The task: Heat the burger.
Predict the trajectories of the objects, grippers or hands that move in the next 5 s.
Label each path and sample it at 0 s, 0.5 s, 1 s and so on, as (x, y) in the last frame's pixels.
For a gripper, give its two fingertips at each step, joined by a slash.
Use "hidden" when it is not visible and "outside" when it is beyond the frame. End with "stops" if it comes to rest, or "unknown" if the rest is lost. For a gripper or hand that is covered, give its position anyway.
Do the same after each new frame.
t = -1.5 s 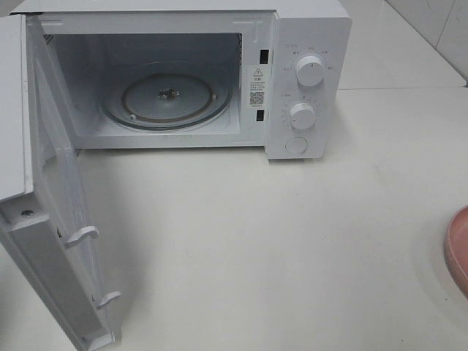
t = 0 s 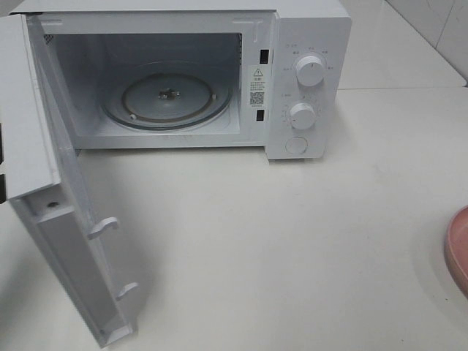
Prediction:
white microwave door: (63, 186) (105, 158) (129, 135) (134, 124) (140, 113) (145, 104) (145, 99) (145, 94) (145, 89) stops
black robot gripper: (1, 143)/(4, 190) (60, 135)/(50, 187) (114, 134)/(105, 183) (146, 122)/(144, 165) (178, 110)/(182, 147) (206, 100)/(216, 131) (221, 94)/(233, 123) (236, 88)/(250, 114) (250, 84)/(266, 108) (254, 80)/(270, 103) (237, 81)/(265, 98)

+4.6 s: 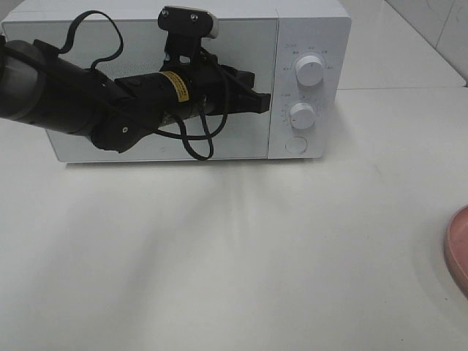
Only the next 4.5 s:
black robot gripper: (254, 79)/(270, 102) (233, 82)/(264, 97) (193, 147)/(267, 166) (165, 208)/(241, 231) (82, 187)/(161, 210) (13, 197)/(34, 220) outside outside outside outside

